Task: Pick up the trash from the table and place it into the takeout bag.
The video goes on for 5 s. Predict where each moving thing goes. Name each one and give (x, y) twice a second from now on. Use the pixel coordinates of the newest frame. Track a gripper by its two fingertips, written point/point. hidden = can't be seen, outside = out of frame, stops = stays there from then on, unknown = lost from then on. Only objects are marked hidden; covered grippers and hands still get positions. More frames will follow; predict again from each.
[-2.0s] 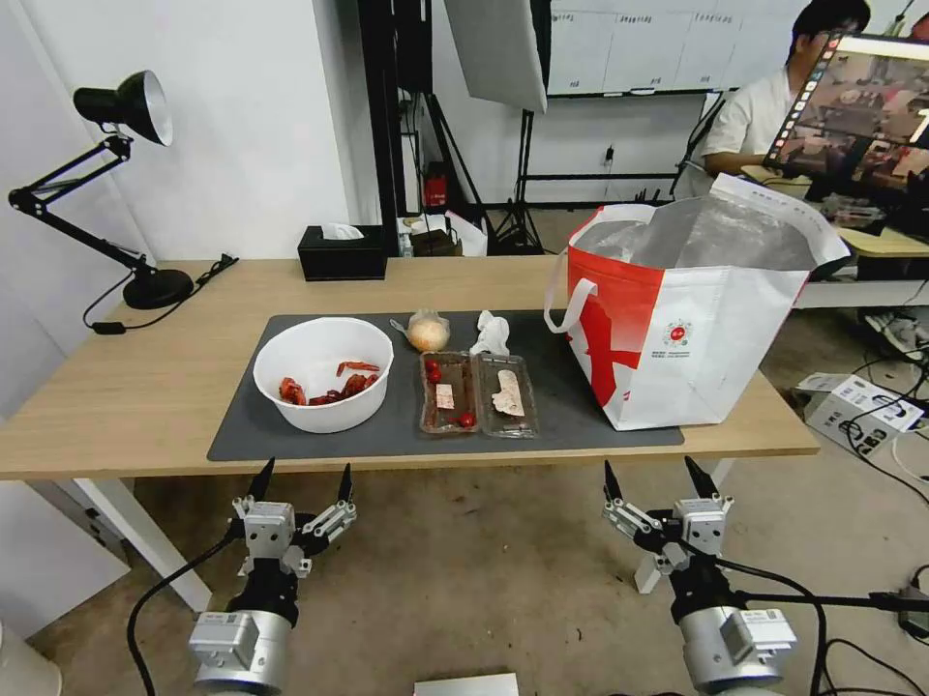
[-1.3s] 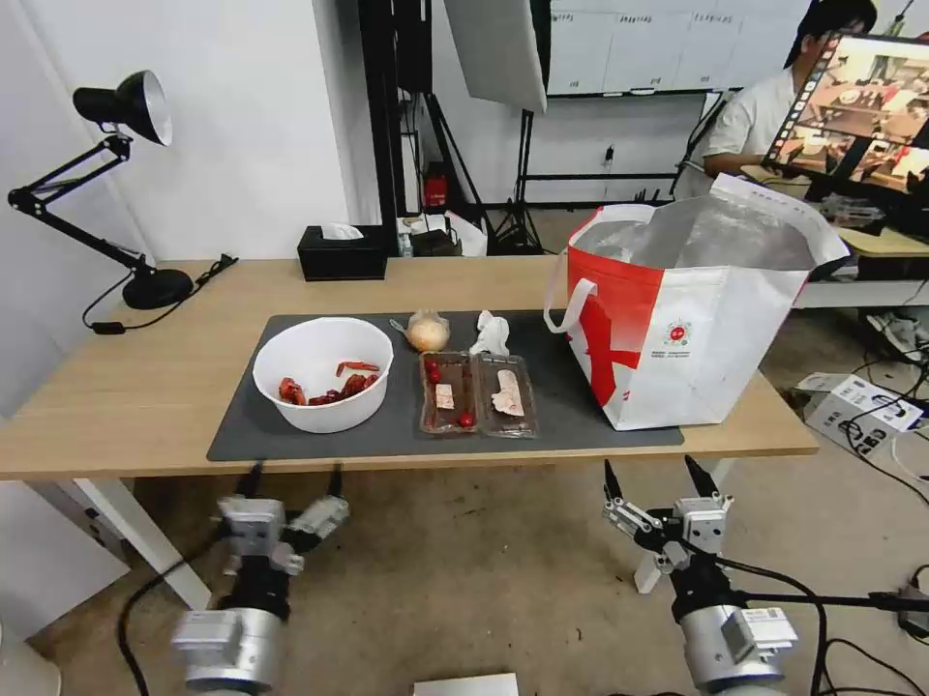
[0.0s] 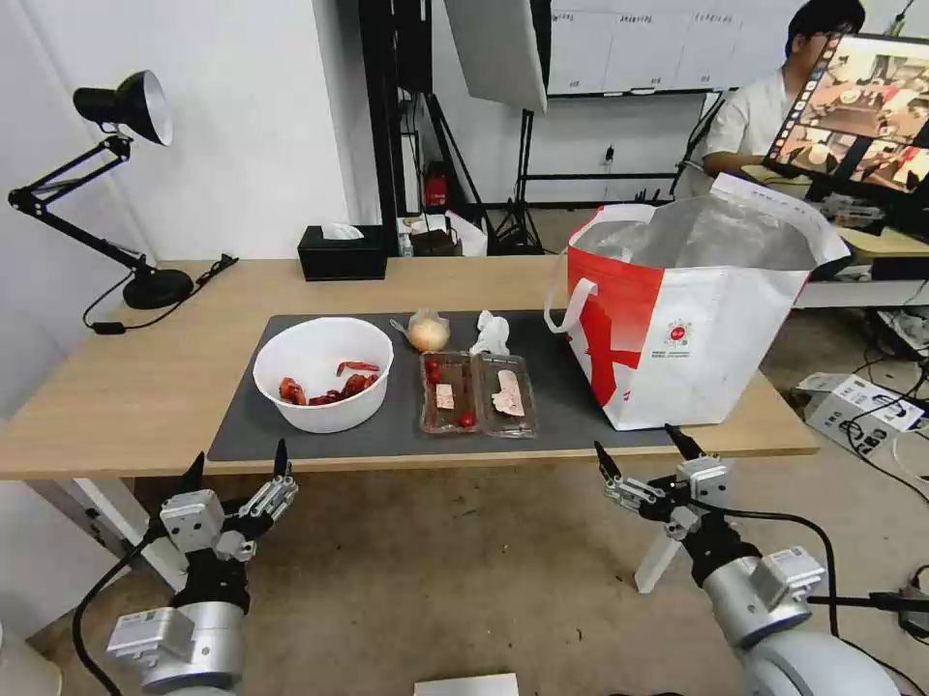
clear plastic clamshell container: (478, 394) (478, 394) (478, 394) (478, 394) (478, 394) (478, 394) (478, 394) (478, 394) (480, 389) (473, 381) (451, 386)
robot's left gripper: (200, 459)/(284, 442) (216, 467)/(299, 455) (221, 468)/(304, 458) (213, 468)/(297, 459) (194, 485)/(282, 471) (170, 481)/(262, 467) (171, 487)/(262, 473) (173, 488)/(262, 474) (167, 486)/(257, 472) (156, 485)/(248, 471) (141, 489)/(236, 474)
robot's right gripper: (669, 430)/(598, 446) (659, 441)/(590, 458) (647, 444)/(580, 461) (574, 440)/(552, 399) (529, 450)/(513, 401) (525, 445)/(510, 395) (509, 447)/(496, 397) (502, 440)/(490, 391) (504, 425)/(485, 380) (504, 392)/(473, 356) (445, 402)/(411, 367)

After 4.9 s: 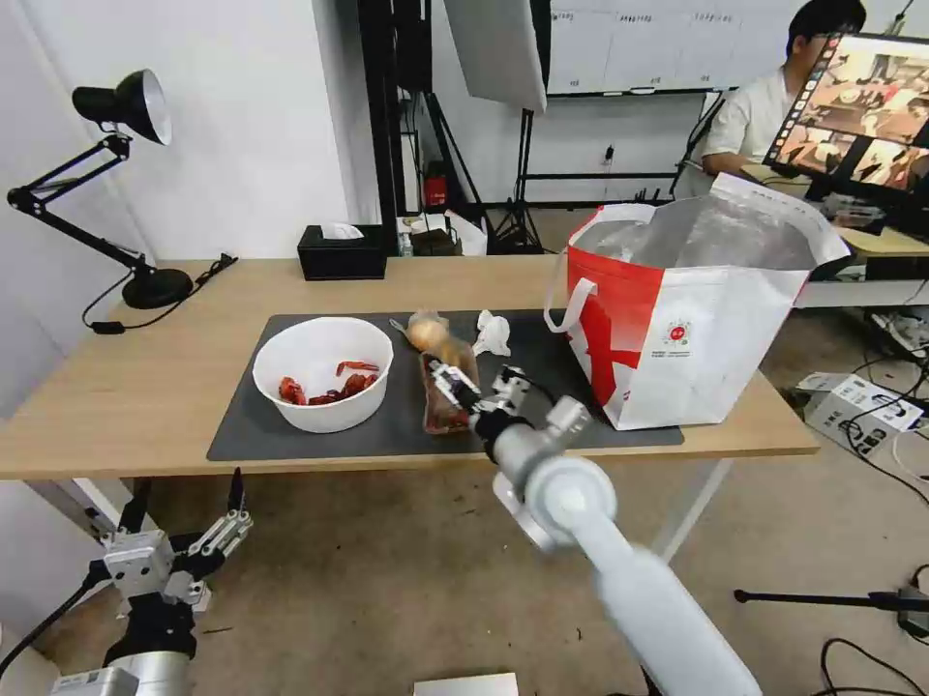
robot's left gripper: (145, 487)/(239, 473) (134, 486)/(231, 471) (134, 483)/(230, 469) (150, 471)/(242, 460) (267, 451)/(334, 450) (347, 425)/(391, 414) (384, 419)/(418, 398) (397, 420)/(430, 396) (403, 427)/(434, 396) (414, 422)/(441, 386) (422, 416)/(448, 380)
robot's right gripper: (457, 395)/(423, 360) (453, 383)/(417, 349) (459, 316)/(428, 328) (443, 359)/(438, 363) (442, 358)/(442, 359) (443, 351)/(443, 351) (436, 354)/(436, 354) stops

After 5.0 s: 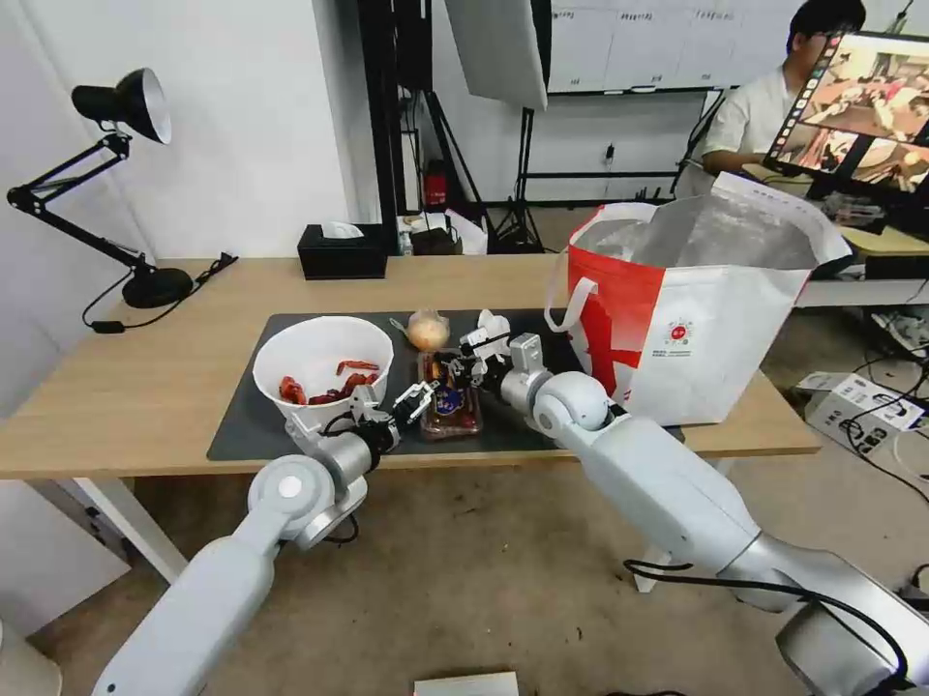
clear plastic clamshell container: (450, 394) (450, 394) (449, 389) (443, 367) (429, 273) (506, 151) (628, 143) (681, 190) (733, 247) hidden hidden
robot's left gripper: (422, 416)/(448, 380) (431, 412)/(449, 390) (437, 405)/(439, 403) (436, 391)/(436, 391) (407, 301)/(407, 300) (471, 160)/(471, 160) (634, 161)/(634, 161) (663, 218)/(663, 218) (636, 213)/(671, 218) (469, 241)/(530, 251) (361, 319)/(421, 332)
robot's right gripper: (437, 358)/(436, 358) (439, 356)/(439, 356) (439, 355)/(439, 355) (453, 326)/(452, 326) (562, 313)/(548, 318) (625, 411)/(579, 428) (642, 480)/(576, 504) (633, 485)/(568, 509) (621, 484)/(560, 508) (609, 475)/(549, 501) (592, 473)/(531, 499)

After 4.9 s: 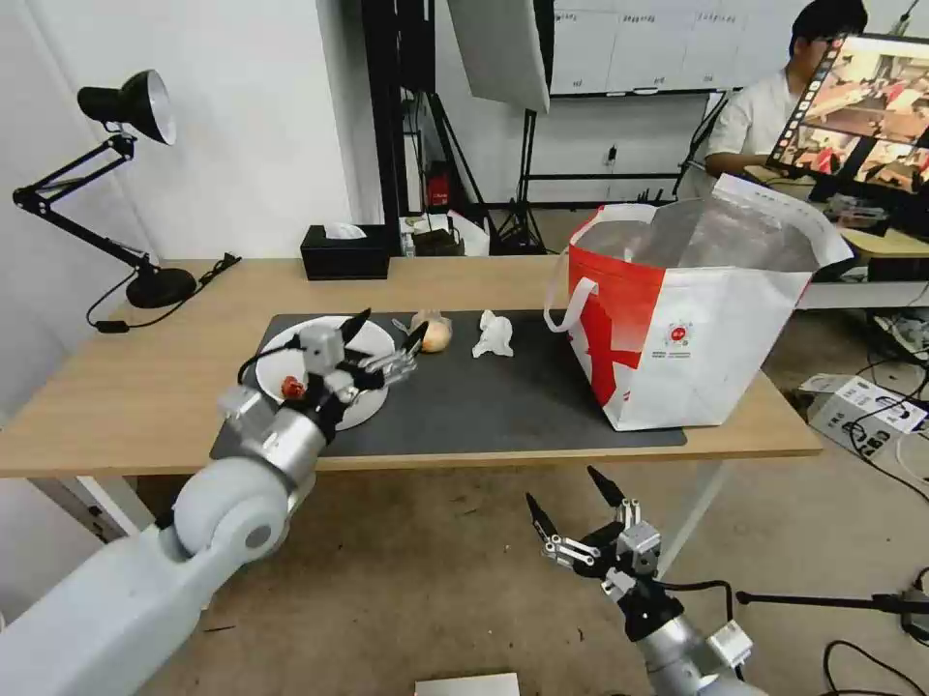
crumpled white tissue: (491, 335) (491, 335) (491, 335) (491, 335) (491, 335) (491, 335) (491, 335) (491, 335) (491, 334) (497, 322) (527, 267)
robot's left gripper: (367, 314)/(426, 326) (283, 374)/(349, 386) (239, 495)/(309, 500) (247, 494)/(316, 499) (244, 474)/(313, 479) (240, 478)/(308, 482) (236, 480)/(304, 484) (242, 482)/(309, 487) (246, 482)/(312, 486) stops
robot's right gripper: (589, 471)/(530, 498) (587, 467)/(528, 492) (590, 474)/(530, 495) (593, 477)/(533, 497) (542, 402)/(483, 430) (500, 336)/(444, 359) (520, 306)/(466, 313) (520, 319)/(471, 324) (514, 329)/(471, 332) (501, 333)/(484, 334) (482, 306)/(482, 306)

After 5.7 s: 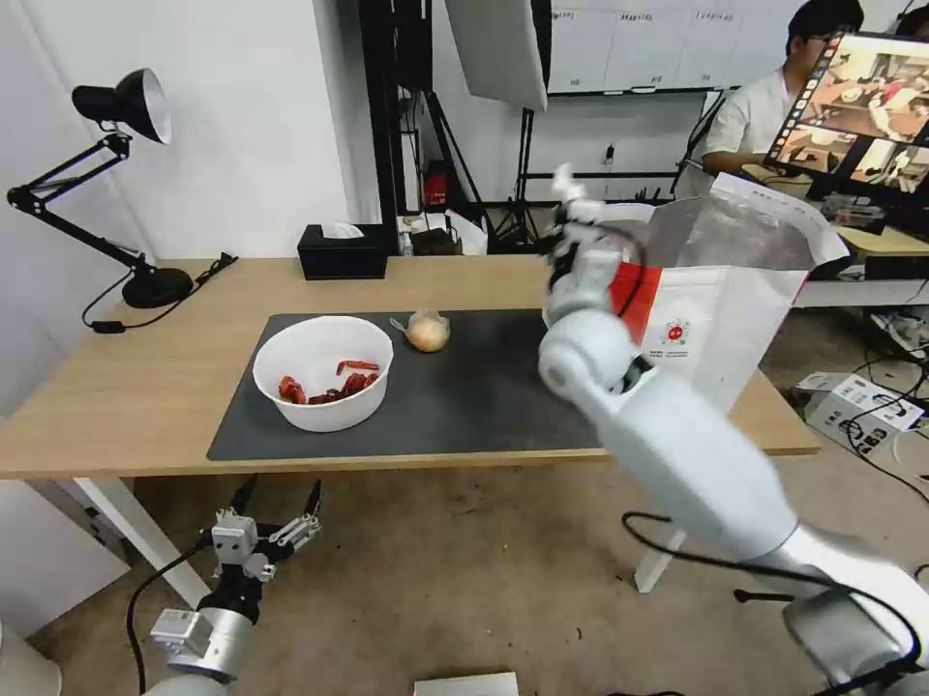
crumpled white tissue: (569, 190) (613, 189) (640, 188) hidden hidden hidden hidden hidden hidden hidden hidden
robot's left gripper: (255, 479)/(321, 483) (265, 468)/(329, 474) (268, 463)/(332, 469) (269, 460)/(333, 466) (269, 453)/(333, 459) (274, 454)/(337, 460) (276, 458)/(340, 465) (278, 470)/(341, 477) (273, 476)/(338, 483) stops
robot's right gripper: (572, 199)/(572, 199) (654, 200)/(644, 200) (686, 198)/(636, 200) (696, 203)/(622, 205) (658, 209)/(588, 215) (639, 272)/(572, 289) (619, 401)/(558, 417) (609, 457)/(549, 473) (599, 453)/(540, 469) (552, 349)/(497, 371) (513, 281)/(462, 299)

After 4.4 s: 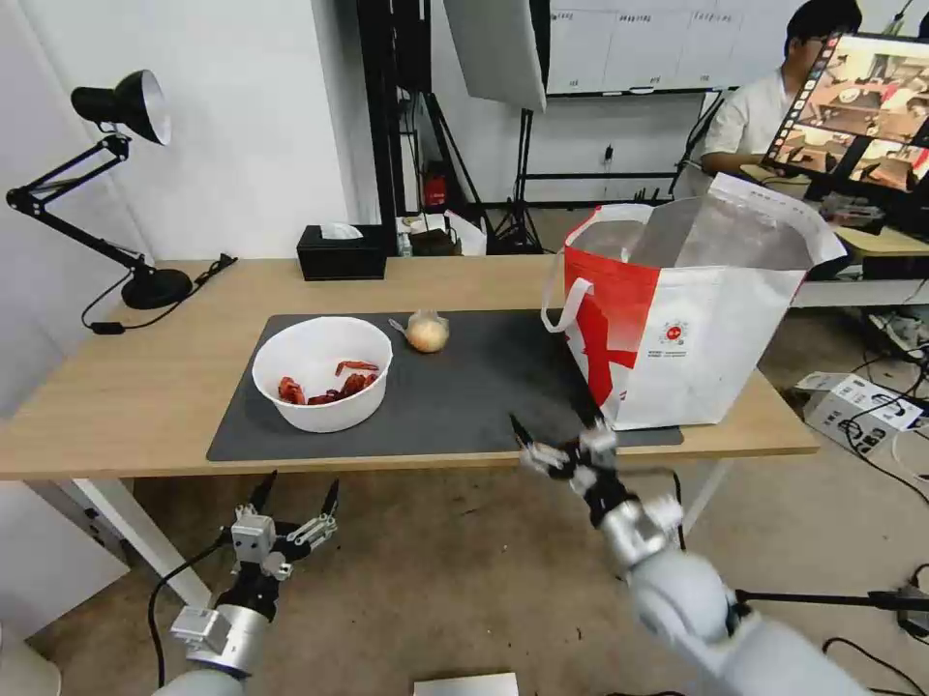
round bun in plastic wrap: (427, 332) (427, 332) (427, 332) (427, 332) (427, 332) (427, 332) (430, 328) (438, 303) (492, 229) (633, 195) (668, 204)
robot's right gripper: (561, 377)/(506, 398) (525, 284)/(474, 302) (474, 296)/(428, 314) (461, 314)/(417, 331) (449, 317)/(406, 335) (447, 325)/(412, 339) (443, 331)/(431, 335) (446, 299)/(443, 300) (509, 226)/(505, 227) (653, 199)/(649, 199) (676, 218)/(668, 219)

